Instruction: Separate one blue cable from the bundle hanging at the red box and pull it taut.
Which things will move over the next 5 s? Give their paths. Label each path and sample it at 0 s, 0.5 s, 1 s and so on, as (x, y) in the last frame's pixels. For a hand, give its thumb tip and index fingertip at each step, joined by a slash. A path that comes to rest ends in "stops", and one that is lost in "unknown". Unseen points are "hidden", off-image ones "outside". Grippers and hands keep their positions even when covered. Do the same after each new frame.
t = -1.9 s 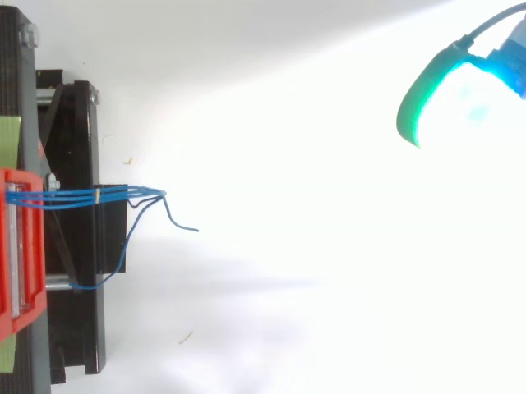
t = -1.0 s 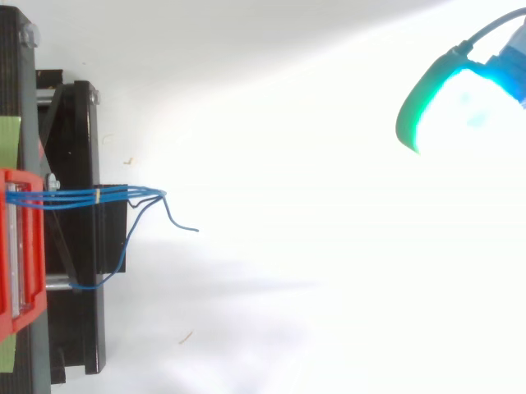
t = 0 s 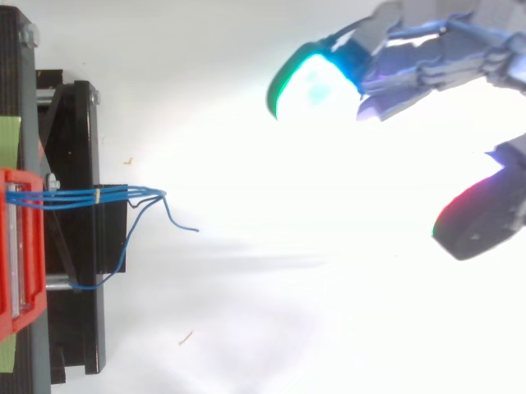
five-fingered robot hand: (431, 231)/(288, 123) (333, 211)/(231, 130) (241, 212)/(171, 153) (179, 235)/(124, 204) (155, 249)/(99, 242) (156, 219)/(101, 221) (155, 216)/(98, 222) (153, 223)/(99, 229) (156, 217)/(110, 226) (159, 210)/(120, 222) (155, 215)/(120, 227)

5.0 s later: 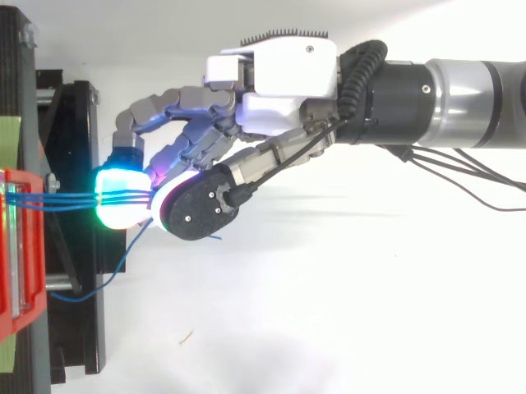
blue cable with yellow marker: (118, 197) (145, 187) (151, 188) (152, 186) (154, 183) (152, 176) (151, 172) (154, 174) (153, 175) (151, 175) (153, 179)
blue cable with long curved end: (135, 202) (138, 196) (141, 199) (141, 197) (141, 195) (143, 188) (144, 190) (143, 190) (144, 192) (145, 199) (137, 224)
blue cable with short bent end: (111, 198) (122, 193) (127, 195) (128, 193) (130, 191) (135, 185) (138, 186) (137, 185) (138, 187) (138, 190) (138, 192)
five-fingered robot hand: (155, 215)/(120, 227) (140, 218)/(127, 228) (149, 212)/(139, 230) (138, 204)/(139, 227) (127, 195)/(140, 223) (134, 202)/(135, 217) (139, 223)/(134, 217) (133, 204)/(131, 216) (133, 210)/(131, 216) (138, 227)/(133, 217) (153, 248)/(139, 219)

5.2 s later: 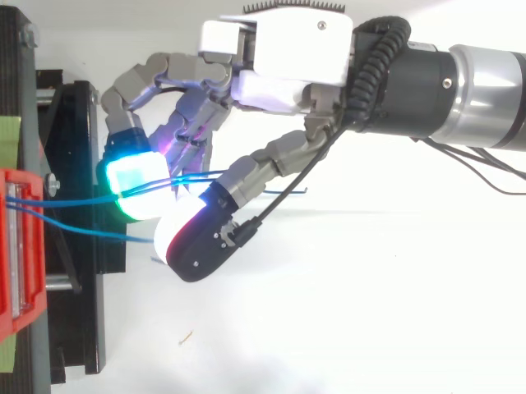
blue cable with yellow marker: (155, 182) (153, 184) (151, 186) (151, 190) (151, 193) (147, 193) (143, 193) (142, 198) (140, 202) (139, 206) (137, 218)
blue cable with long curved end: (131, 238) (131, 240) (131, 241) (131, 245) (131, 244) (131, 245) (131, 248) (131, 246) (131, 248) (131, 249) (127, 251)
blue cable with short bent end: (138, 192) (137, 195) (136, 198) (133, 201) (131, 205) (124, 214) (114, 227) (113, 227) (113, 229) (112, 231) (108, 239)
five-fingered robot hand: (161, 258)/(142, 219) (154, 252)/(141, 221) (146, 246)/(140, 222) (141, 234)/(141, 224) (133, 224)/(140, 224) (146, 243)/(143, 223) (166, 265)/(148, 222) (136, 211)/(145, 224) (135, 227)/(146, 226) (138, 234)/(148, 229) (144, 250)/(152, 239)

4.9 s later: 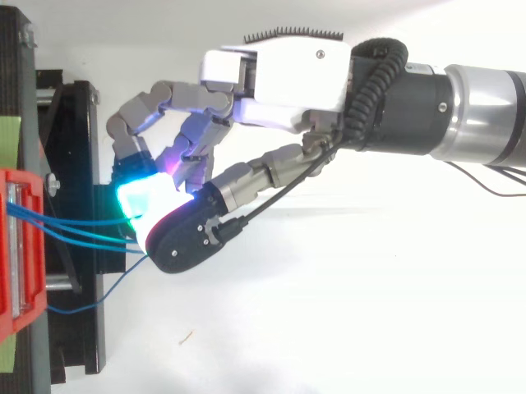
blue cable with yellow marker: (137, 218) (136, 218) (136, 218) (136, 221) (136, 219) (136, 218) (136, 223) (136, 228) (136, 219) stops
five-fingered robot hand: (145, 251)/(152, 239) (141, 244)/(151, 241) (138, 236)/(150, 244) (139, 247)/(150, 246) (140, 250)/(150, 245) (126, 227)/(149, 245) (125, 228)/(149, 246) (129, 237)/(149, 247) (129, 220)/(149, 236) (136, 220)/(150, 233) (140, 227)/(149, 235)

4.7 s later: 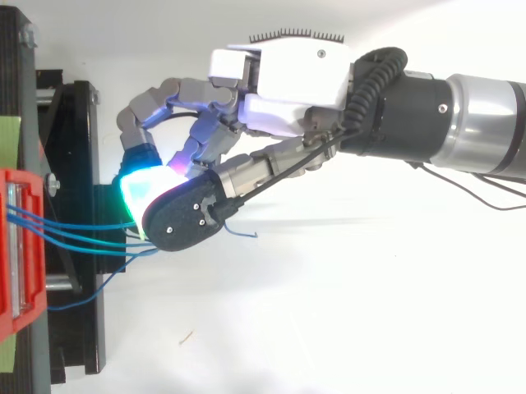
blue cable with yellow marker: (134, 224) (136, 221) (138, 218) (141, 215) (148, 213) (155, 204) (155, 186) (153, 166) (149, 151) (151, 159) (153, 173)
five-fingered robot hand: (141, 229)/(150, 236) (140, 225)/(148, 234) (138, 221)/(147, 233) (136, 217)/(146, 232) (136, 217)/(146, 232) (138, 219)/(148, 234) (147, 217)/(156, 229) (151, 183)/(161, 202) (142, 152)/(157, 180) (140, 166)/(159, 187) (145, 180)/(165, 200)

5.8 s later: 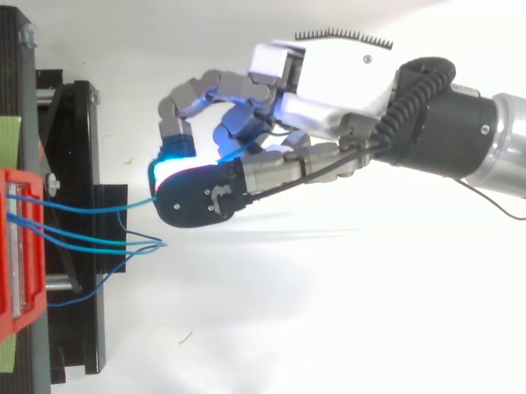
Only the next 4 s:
blue cable with yellow marker: (158, 197) (160, 210) (162, 223) (163, 231) stops
five-fingered robot hand: (154, 202)/(174, 220) (160, 216)/(179, 231) (167, 230)/(183, 243) (171, 238)/(186, 250) stops

